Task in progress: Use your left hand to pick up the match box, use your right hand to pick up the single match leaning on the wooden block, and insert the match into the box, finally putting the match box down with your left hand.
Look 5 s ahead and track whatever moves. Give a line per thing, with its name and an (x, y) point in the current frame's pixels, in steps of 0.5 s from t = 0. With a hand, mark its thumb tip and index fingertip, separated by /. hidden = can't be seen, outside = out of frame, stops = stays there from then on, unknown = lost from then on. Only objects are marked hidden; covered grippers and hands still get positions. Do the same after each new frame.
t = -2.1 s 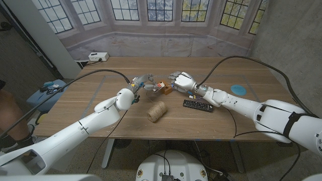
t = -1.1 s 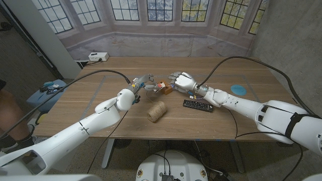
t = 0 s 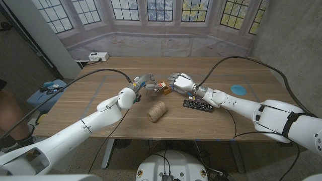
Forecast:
small red and white match box: (160, 87) (161, 86) (161, 86) (161, 86) (162, 86) (162, 86) (163, 86) (164, 85) (166, 86) (168, 86) (168, 87)
thin wooden match: (169, 86) (169, 86) (169, 85) (170, 85) (170, 84) (171, 83) (173, 80) (175, 78) (176, 76) (178, 75) (179, 75)
left hand: (160, 88)/(157, 84) (161, 87)/(157, 83) (161, 87)/(157, 83) (161, 87)/(158, 83) (162, 87)/(159, 83) (162, 87)/(159, 83) (163, 87)/(160, 83) (164, 86)/(162, 82) (166, 86)/(163, 82) (167, 87)/(165, 83) (168, 88)/(166, 83)
right hand: (171, 86)/(171, 84) (171, 86)/(171, 84) (172, 86)/(171, 84) (172, 86)/(172, 84) (173, 84)/(173, 82) (174, 83)/(174, 81) (176, 81)/(176, 79) (177, 79)/(177, 77) (179, 77)/(179, 75) (181, 76)/(181, 74) (182, 76)/(182, 74)

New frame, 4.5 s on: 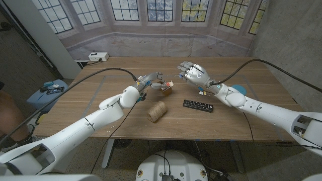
small red and white match box: (168, 86) (168, 87) (170, 87) (171, 88) (173, 88) stops
thin wooden match: (178, 75) (179, 75) (180, 75) (181, 75) (182, 76) (182, 77) (182, 78) (181, 79) (181, 80) (181, 82) (182, 82)
left hand: (167, 87)/(165, 83) (168, 88)/(166, 83) (169, 88)/(168, 84) (170, 88)/(170, 84) (172, 89)/(171, 85) stops
right hand: (181, 76)/(181, 74) (182, 76)/(182, 74) (183, 76)/(183, 74) (184, 76)/(184, 74) (184, 77)/(184, 75) (184, 78)/(184, 76) (184, 79)/(184, 77) (184, 80)/(183, 78) (183, 81)/(183, 79) (184, 83)/(183, 81) (185, 83)/(184, 81)

